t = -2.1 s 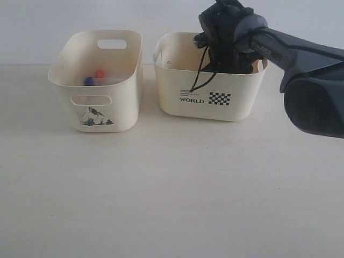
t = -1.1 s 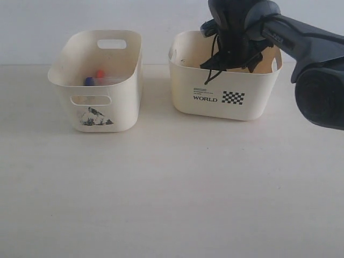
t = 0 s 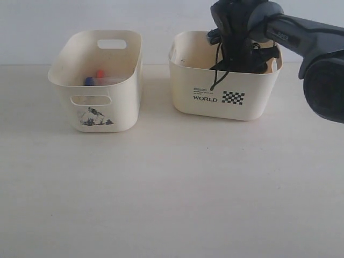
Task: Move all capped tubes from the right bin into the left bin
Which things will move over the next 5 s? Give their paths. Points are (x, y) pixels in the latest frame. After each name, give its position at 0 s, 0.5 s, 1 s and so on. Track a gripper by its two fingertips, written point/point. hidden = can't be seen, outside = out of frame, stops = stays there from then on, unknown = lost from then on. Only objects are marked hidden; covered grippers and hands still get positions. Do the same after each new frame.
cream bin with WORLD checker print: (225, 76) (234, 75) (239, 72) (232, 64) (220, 62) (204, 73) stops
robot's right gripper: (230, 88)/(254, 80) (247, 83)/(272, 76) (248, 96)/(272, 88) (230, 97)/(252, 92) (243, 92)/(243, 92) (225, 75)/(226, 75) (229, 66)/(246, 58) (203, 70)/(220, 64) (199, 79)/(215, 74) (197, 71)/(214, 70) (193, 54)/(210, 54)

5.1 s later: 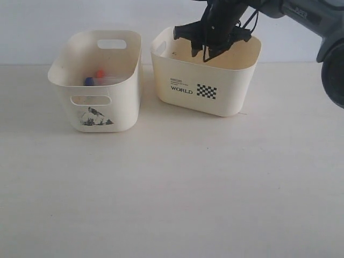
cream bin with WORLD checker print: (205, 70) (206, 76) (207, 83) (208, 87) (211, 90) (213, 92) stops
robot's right gripper: (192, 53)/(209, 53) (196, 85)/(213, 86) (211, 95)/(228, 92) (216, 92)/(232, 86) (221, 91)/(236, 83) (225, 90)/(240, 81) (204, 95)/(219, 87) (204, 69)/(204, 69) (224, 107)/(224, 107) (227, 114)/(227, 114) (217, 113)/(231, 107)

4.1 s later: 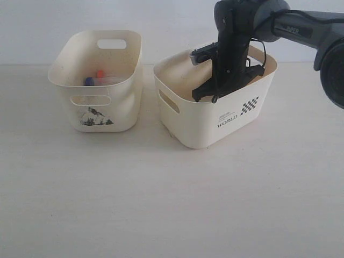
clear tube with blue cap: hidden hidden hidden (226, 95) hidden hidden hidden hidden hidden (228, 54) (179, 51)
robot's right gripper: (225, 108)/(225, 108) (226, 113)/(226, 113) (210, 113)/(237, 102) (214, 103)/(246, 85) (214, 111)/(244, 93) (215, 111)/(245, 93) (211, 112)/(242, 96) (212, 113)/(235, 103) (220, 112)/(232, 107) (213, 55)/(228, 50) (247, 101)/(264, 96)

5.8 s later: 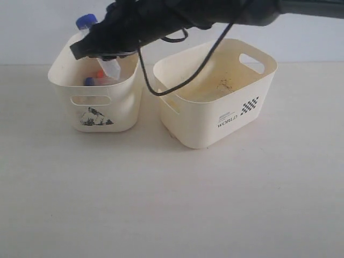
clear tube with blue cap: (100, 47) (97, 84) (94, 100) stops
robot's right gripper: (82, 51)/(98, 44) (65, 70)/(95, 53) (97, 68)/(98, 68) (151, 77)/(151, 77) outside outside outside outside outside stops

